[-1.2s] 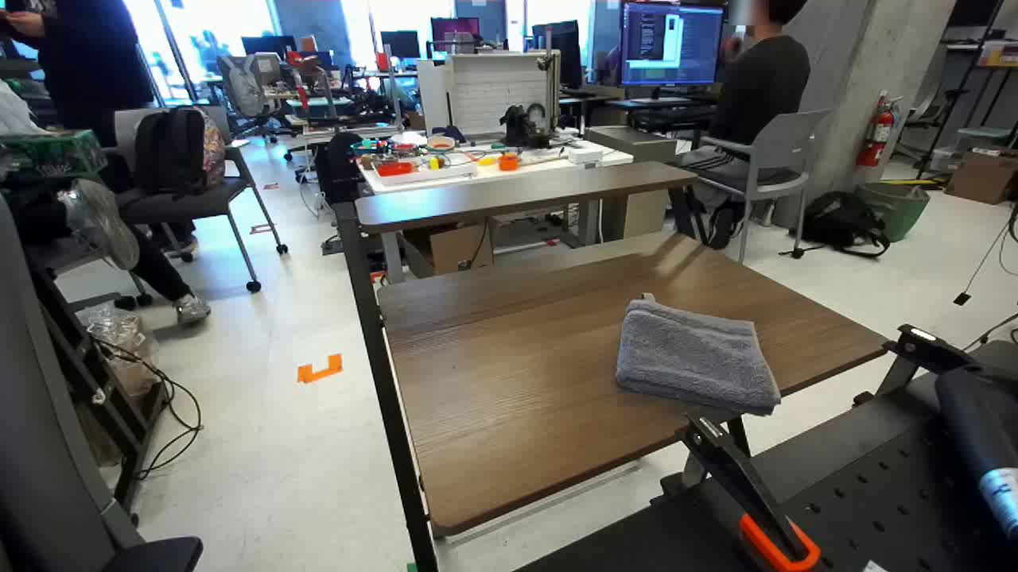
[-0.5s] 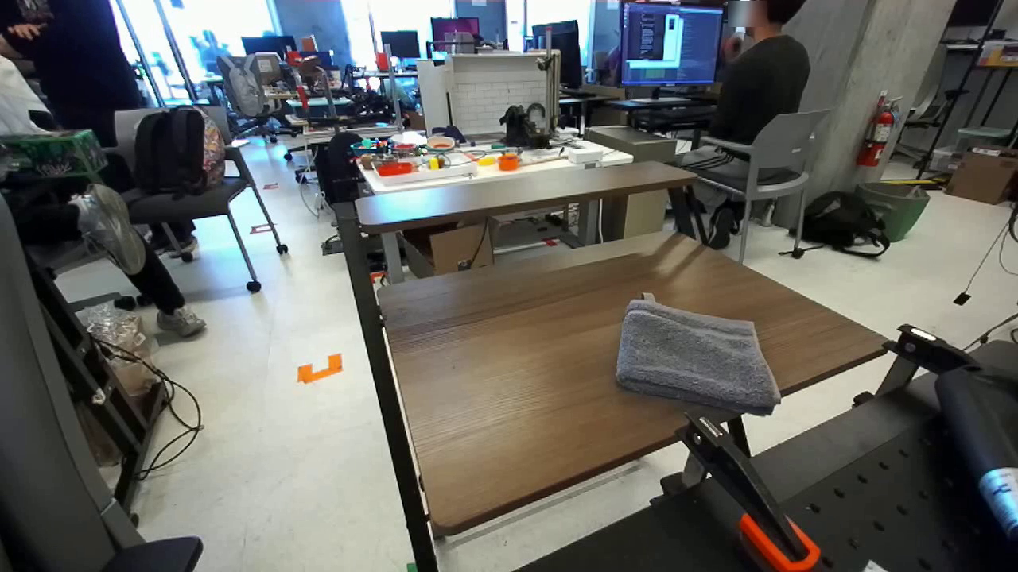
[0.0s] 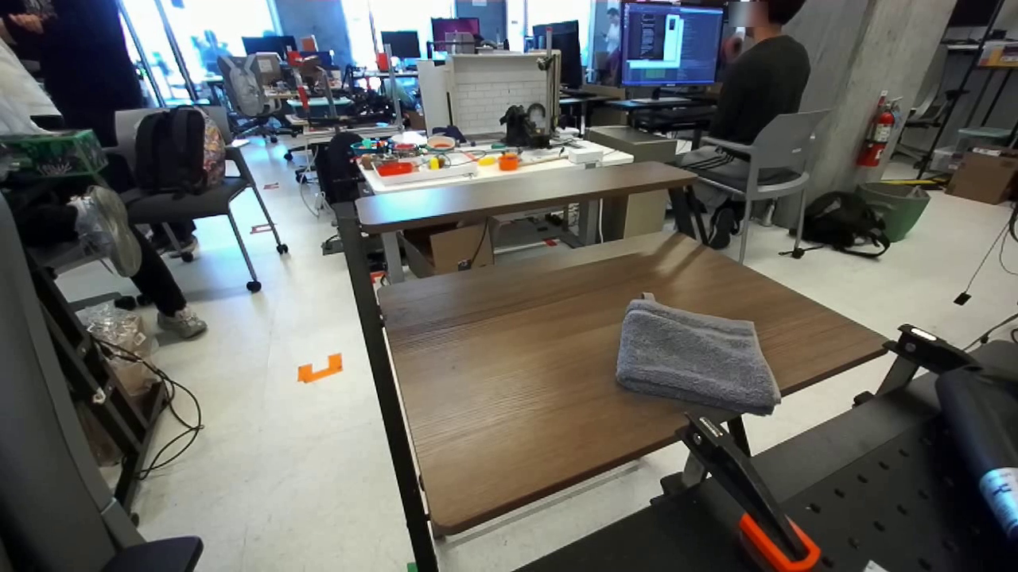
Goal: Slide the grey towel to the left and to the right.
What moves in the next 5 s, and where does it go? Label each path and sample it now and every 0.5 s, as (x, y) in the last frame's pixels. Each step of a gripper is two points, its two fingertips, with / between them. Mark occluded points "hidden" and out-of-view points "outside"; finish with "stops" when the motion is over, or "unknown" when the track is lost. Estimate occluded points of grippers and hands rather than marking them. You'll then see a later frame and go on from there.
folded grey towel: (695, 357) (695, 357) (695, 357) (693, 357) (669, 354) (623, 349) (613, 346) (602, 344) (588, 339) (569, 332) (565, 329)
gripper: outside (887, 194)/(798, 203) (810, 273)/(735, 288) (776, 321)/(710, 341) (738, 331)/(677, 353) (671, 322)/(612, 340) (611, 310)/(552, 322) (598, 317)/(540, 327) (572, 312)/(516, 321) (555, 304)/(499, 311) (550, 277)/(494, 283)

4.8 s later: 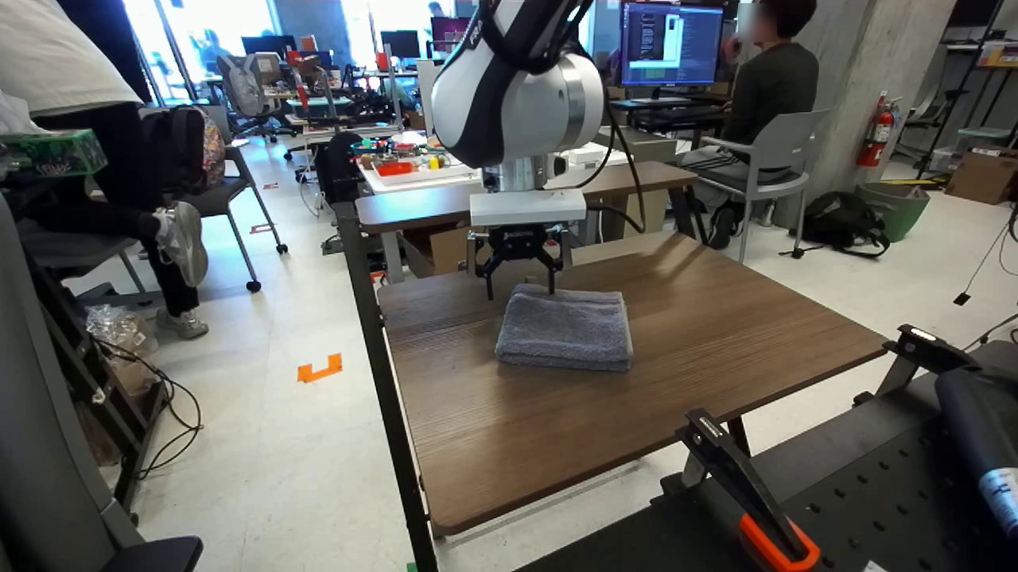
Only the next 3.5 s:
folded grey towel: (565, 329) (565, 329) (565, 329) (565, 329) (565, 329) (583, 319) (631, 293) (662, 276)
gripper: (550, 292)/(494, 298) (583, 262)/(525, 271) (615, 264)/(556, 276) (618, 273)/(558, 286) (619, 317)/(562, 334) (629, 312)/(574, 328) (685, 299)/(631, 305) (727, 268)/(673, 263)

